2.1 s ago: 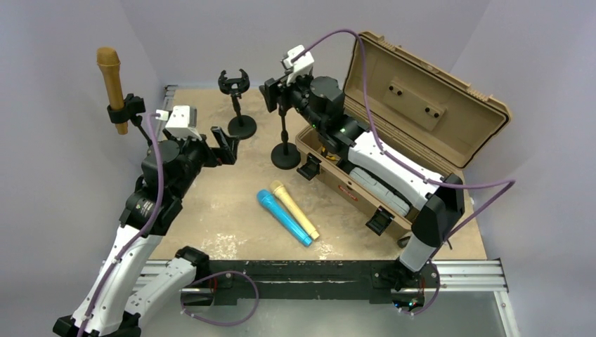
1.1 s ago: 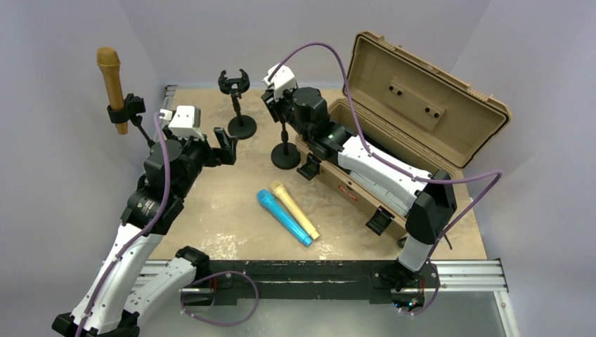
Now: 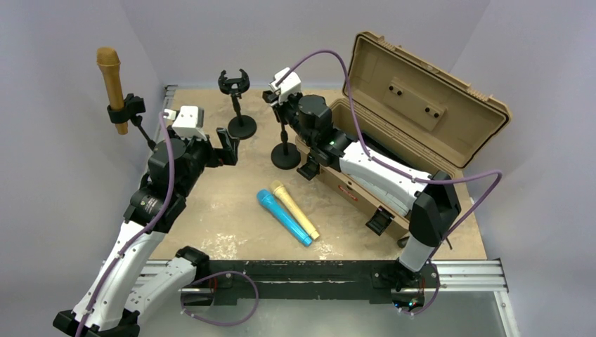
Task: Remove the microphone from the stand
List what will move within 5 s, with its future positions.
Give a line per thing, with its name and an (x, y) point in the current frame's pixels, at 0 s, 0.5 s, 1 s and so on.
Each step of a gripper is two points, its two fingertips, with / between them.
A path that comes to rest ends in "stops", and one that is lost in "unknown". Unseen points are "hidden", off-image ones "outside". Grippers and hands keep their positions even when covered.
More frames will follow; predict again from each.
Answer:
robot's left gripper: (205, 136)/(237, 138) (205, 136)/(238, 139) (207, 136)/(239, 139) (209, 137)/(241, 140) (210, 138)/(242, 141) (211, 138)/(242, 141) (212, 138)/(243, 141) (212, 138)/(244, 141) (216, 140)/(247, 142) (214, 138)/(244, 139) (145, 94)/(181, 92)
robot's right gripper: (271, 101)/(278, 96) (269, 103)/(276, 98) (277, 154)/(283, 149) (259, 130)/(275, 116) (273, 79)/(296, 69) (276, 104)/(284, 101) (278, 105)/(283, 103) (280, 115)/(285, 113) (269, 113)/(289, 103) (272, 115)/(292, 97) (279, 121)/(298, 102)

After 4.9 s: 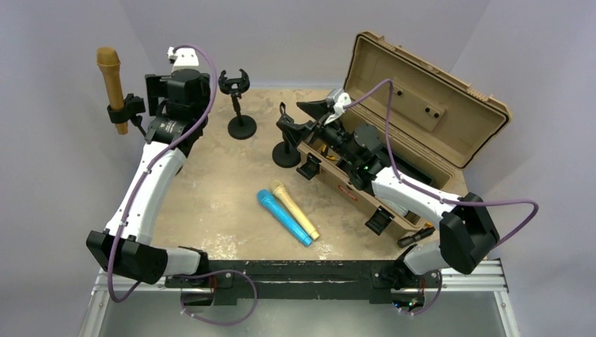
gold microphone: (113, 88) (110, 88) (110, 88) hidden (165, 112) (191, 118) (206, 118) (207, 119) (207, 118) (208, 115) (211, 108)
black microphone stand with round base: (146, 137) (148, 137) (148, 137) (157, 139) (192, 149) (221, 160) (235, 165) stops
robot's left gripper: (155, 98)/(190, 97) (88, 90)/(123, 80) (85, 87)/(116, 77) (108, 85)/(120, 82) (154, 97)/(167, 96) (199, 106)/(211, 109) (209, 107)/(221, 111) (210, 108)/(221, 112) (211, 106)/(222, 110) (213, 104)/(224, 108) (214, 98)/(225, 102)
robot's right gripper: (277, 122)/(296, 103) (280, 120)/(299, 101) (280, 120)/(299, 101) (279, 121)/(298, 102) (278, 121)/(298, 104) (274, 120)/(295, 100) (238, 135)/(250, 104) (228, 146)/(235, 114) (223, 153)/(227, 128) (224, 147)/(227, 128) (223, 143)/(228, 125)

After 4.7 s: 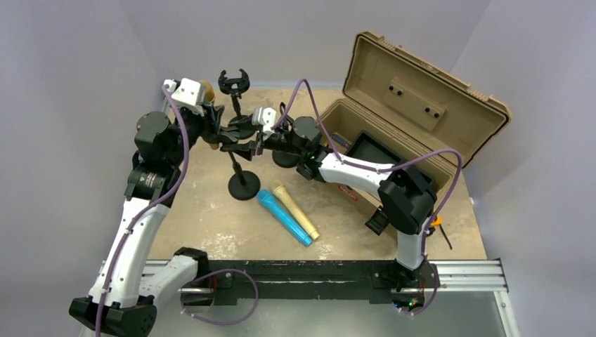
gold microphone: (209, 114) (213, 104) (219, 101) (225, 101) (229, 101) (228, 100) (225, 96) (225, 98) stops
black microphone stand with round base: (236, 163) (236, 158) (238, 155) (241, 155) (243, 155) (242, 152) (237, 146) (238, 146) (240, 145) stops
robot's left gripper: (213, 102)/(224, 106) (217, 92)/(228, 96) (228, 89)/(239, 94) (232, 89)/(242, 94) (232, 89)/(242, 94) (228, 87)/(239, 92) (225, 82)/(236, 87) (227, 84)/(238, 89) (227, 84)/(238, 89) (227, 88)/(237, 92) (214, 91)/(225, 95)
robot's right gripper: (223, 146)/(227, 127) (222, 137)/(229, 119) (218, 137)/(229, 110) (226, 133)/(235, 106) (228, 134)/(233, 116) (224, 131)/(228, 113) (221, 124)/(226, 107) (227, 129)/(234, 100) (230, 127)/(234, 110) (234, 124)/(237, 112) (229, 128)/(233, 114)

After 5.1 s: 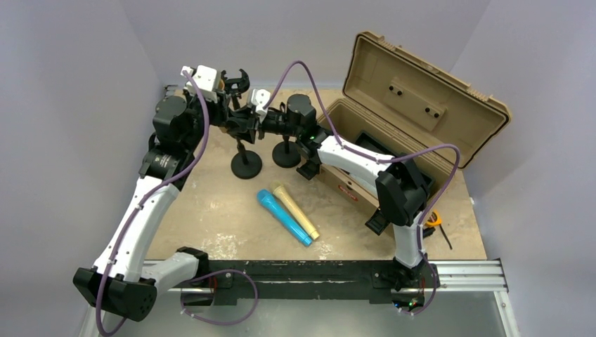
gold microphone: (221, 101) (224, 99) (229, 100) (230, 101) (229, 98) (231, 84) (210, 81) (208, 126) (236, 192) (252, 227) (260, 229)
black microphone stand with round base: (241, 142) (236, 135) (237, 133) (242, 134) (246, 131) (248, 129) stops
robot's left gripper: (216, 91)/(228, 95) (225, 84)/(236, 90) (229, 90)/(240, 96) (227, 90)/(238, 96) (226, 91)/(237, 96) (231, 73)/(242, 80) (219, 53)/(232, 60) (199, 125)/(211, 127) (234, 183)/(243, 181) (247, 223)/(254, 217) (253, 229)/(263, 216)
robot's right gripper: (229, 128)/(233, 114) (229, 119)/(233, 103) (232, 123)/(237, 108) (233, 123)/(244, 98) (237, 116)/(241, 108) (236, 115)/(242, 102) (235, 111)/(242, 98) (237, 109)/(247, 94) (236, 110)/(251, 86) (237, 102)/(255, 76) (245, 108)/(263, 81)

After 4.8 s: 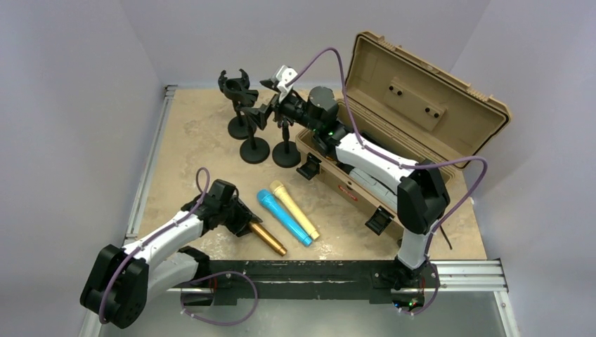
robot's left gripper: (254, 228)/(260, 221) (248, 230)/(260, 213) (229, 198)/(248, 185) (217, 169)/(242, 162) (227, 133)/(245, 121) (236, 121)/(243, 104) (231, 107)/(240, 88) (239, 101)/(247, 88) (238, 122)/(245, 111) (234, 123)/(246, 109) (219, 115)/(238, 104)
robot's right gripper: (243, 108)/(260, 82) (248, 104)/(267, 77) (260, 105)/(283, 79) (282, 95)/(309, 82) (307, 103)/(335, 87) (314, 106)/(342, 88) (313, 107)/(342, 89) (313, 107)/(342, 89) (313, 108)/(341, 89) (311, 108)/(339, 90) (308, 108)/(336, 91)

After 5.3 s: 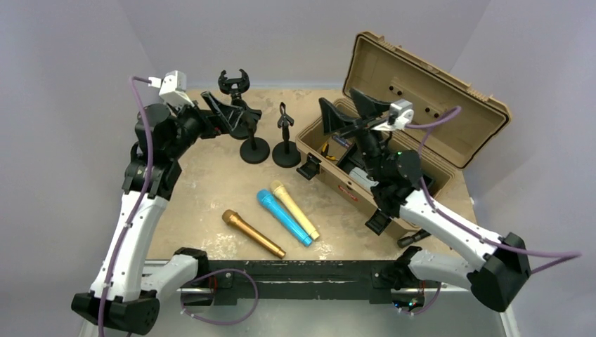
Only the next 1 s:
robot's left gripper: (218, 112)/(241, 109) (199, 114)/(226, 123) (184, 142)/(213, 154)
robot's right gripper: (322, 97)/(351, 87) (401, 100)/(428, 98) (436, 119)/(456, 118)

